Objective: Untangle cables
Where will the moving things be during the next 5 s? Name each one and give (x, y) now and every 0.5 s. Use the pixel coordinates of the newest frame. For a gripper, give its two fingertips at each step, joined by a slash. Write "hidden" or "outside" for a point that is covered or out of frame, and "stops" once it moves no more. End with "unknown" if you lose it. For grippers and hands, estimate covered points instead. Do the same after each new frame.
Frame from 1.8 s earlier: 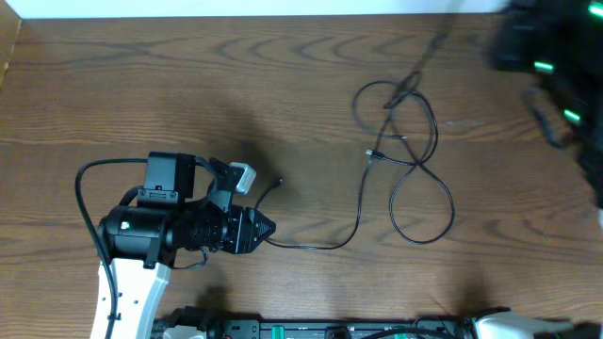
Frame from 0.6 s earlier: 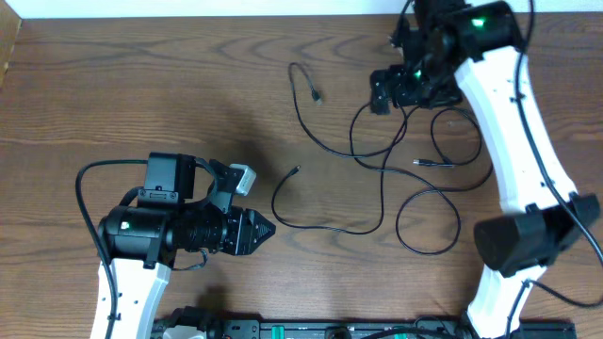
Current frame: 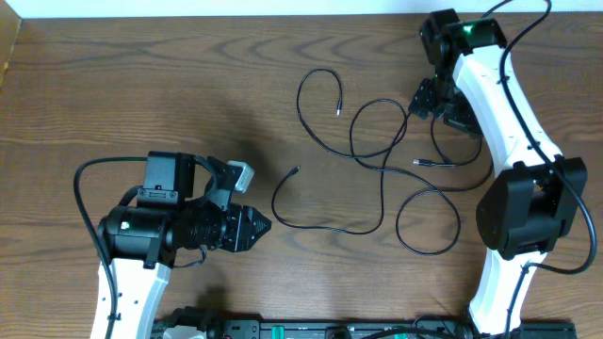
long black cable: (388, 184) (388, 184) (388, 184) (388, 184) (387, 187) (383, 184) (378, 179) stops
short black USB cable: (386, 127) (386, 127) (386, 127) (386, 128) (386, 129) (390, 125) (395, 121) (400, 116) (398, 123) (396, 133) (398, 139)
robot's left gripper: (251, 220)/(269, 225) (251, 214)/(267, 219) (251, 214)/(267, 220) (251, 215)/(267, 220) (251, 215)/(267, 220) (251, 215)/(267, 220) (252, 212)/(267, 217) (258, 196)/(262, 197) (297, 207)/(299, 208) (330, 206)/(331, 207) (358, 178)/(365, 181)
robot's right gripper: (429, 117)/(474, 135) (425, 165)/(469, 176) (418, 178)/(419, 178) (394, 169)/(400, 172) (374, 179)/(406, 179) (391, 187)/(399, 186) (393, 171)/(393, 171) (397, 118)/(397, 118) (373, 136)/(373, 136) (376, 130)/(376, 130) (392, 128)/(392, 128)

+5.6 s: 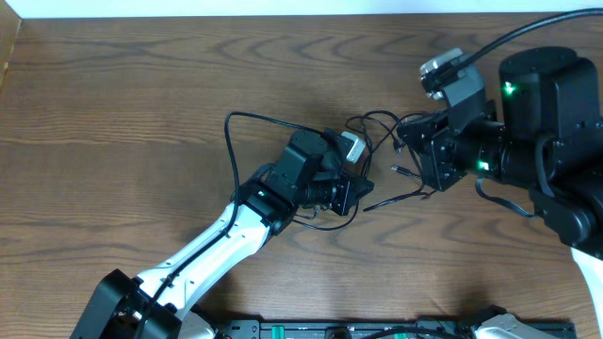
long black cable: (377, 181) (388, 169) (396, 151) (396, 155) (400, 160) (390, 184) (384, 194) stops
short black USB cable: (400, 146) (405, 141) (325, 160) (301, 169) (320, 179) (314, 192) (309, 193) (309, 191) (311, 188) stops
robot's left gripper: (372, 185)/(373, 186) (355, 168)/(356, 169) (258, 141)/(259, 142) (231, 160)/(232, 161) (238, 168)/(239, 169) (238, 168)/(239, 169) (231, 149)/(232, 150) (229, 131)/(236, 127) (233, 150)/(244, 142) (201, 184)/(224, 169) (201, 194)/(225, 182)
robot's right gripper: (401, 132)/(401, 132) (475, 116)/(475, 116) (532, 113)/(532, 113) (534, 100)/(534, 100) (585, 94)/(585, 94) (571, 116)/(574, 118) (438, 123)/(458, 124) (350, 194)/(369, 170) (329, 233)/(342, 192) (294, 202)/(308, 163) (293, 218)/(306, 178)

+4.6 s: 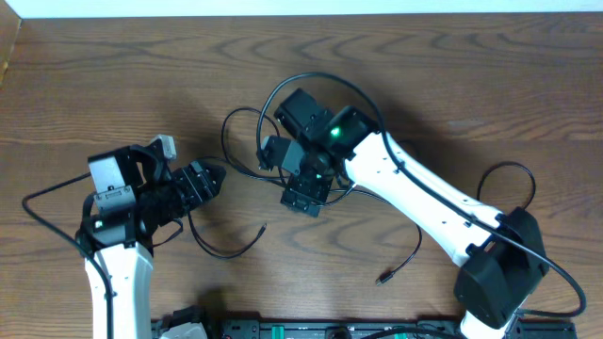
long black cable: (382, 196) (382, 196) (382, 196) (382, 196) (382, 195) (382, 194) (384, 190) (387, 179) (391, 181) (394, 186) (400, 188)
short black USB cable: (311, 186) (311, 186) (311, 186) (311, 186) (312, 186) (314, 183) (317, 180) (310, 165) (308, 164) (333, 159) (386, 137)
robot's left gripper: (200, 184)/(223, 170) (201, 196)/(226, 184) (202, 199)/(228, 189) (202, 201)/(228, 191) (203, 203)/(229, 193) (203, 203)/(229, 193) (203, 203)/(229, 193) (225, 199)/(249, 193) (280, 192)/(301, 204) (286, 174)/(309, 182) (294, 176)/(317, 181)
robot's right gripper: (293, 207)/(306, 167) (289, 217)/(303, 175) (279, 210)/(291, 171) (276, 205)/(287, 172) (278, 206)/(289, 177) (294, 178)/(295, 176) (296, 178)/(296, 178) (296, 129)/(296, 129) (305, 126)/(305, 126) (363, 138)/(363, 138) (469, 129)/(469, 129)

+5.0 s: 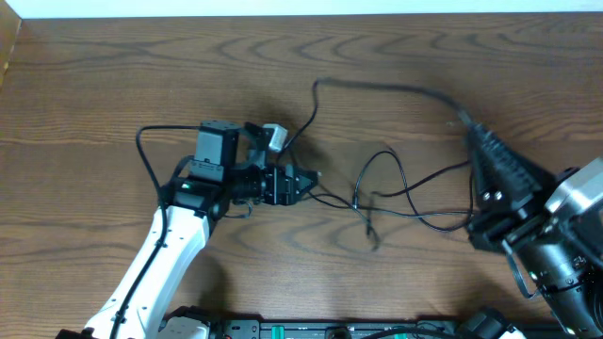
long black cable: (400, 188) (429, 188) stops
short black USB cable: (386, 137) (466, 108) (344, 113) (434, 117) (525, 120) (584, 132) hidden (592, 146) (594, 162) (596, 175) (597, 180)
robot's left gripper: (294, 176)/(317, 181) (319, 180)/(342, 190) (326, 188)/(349, 200) (318, 184)/(345, 195) (312, 196)/(340, 205) (323, 209)/(351, 221) (328, 213)/(356, 227) (326, 216)/(354, 230) (325, 217)/(354, 231) (325, 217)/(353, 230) (314, 180)/(342, 188)
robot's right gripper: (469, 129)/(469, 129) (529, 93)/(529, 93) (361, 63)/(361, 63) (574, 4)/(574, 4) outside outside outside outside outside outside (477, 60)/(508, 74)

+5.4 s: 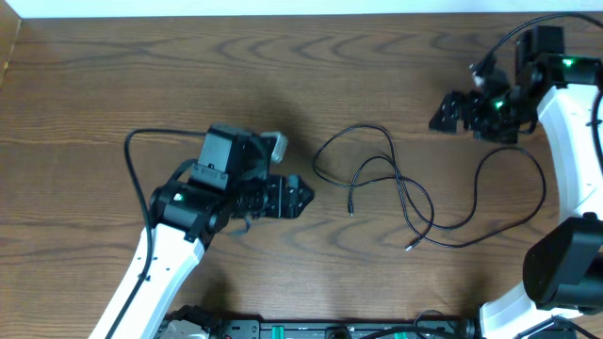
long black cable: (429, 188) (429, 188) (429, 188) (429, 188) (429, 188) (428, 188) (427, 187) (427, 187) (427, 187) (436, 178) (445, 168)
robot's left gripper: (280, 193)/(312, 196) (260, 199)/(295, 200) stops
robot's right gripper: (431, 128)/(472, 136) (381, 182)/(416, 163) (350, 218)/(375, 187) (343, 226)/(366, 194) (342, 222)/(364, 189) (333, 196)/(362, 166) (343, 179)/(386, 172) (353, 168)/(390, 192) (364, 159)/(393, 192) (367, 160)/(397, 191) (380, 172)/(380, 172)

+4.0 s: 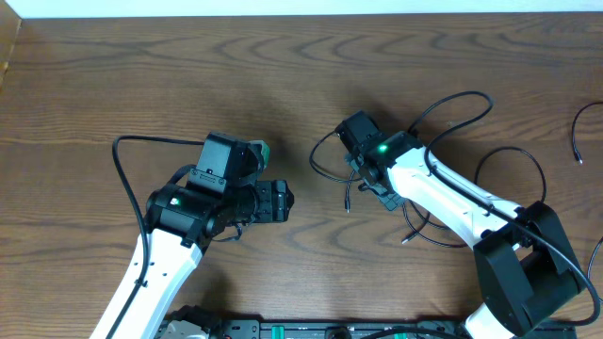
long black cable: (427, 187) (436, 178) (445, 168) (461, 159) (507, 151) (552, 144) (560, 148) (544, 160) (537, 166) stops
robot's right gripper: (364, 159)/(393, 192) (367, 160)/(397, 191) (380, 172)/(380, 172) (406, 65)/(406, 65) outside outside outside outside (573, 97)/outside (507, 117)/(545, 148) (469, 158)/(501, 168)

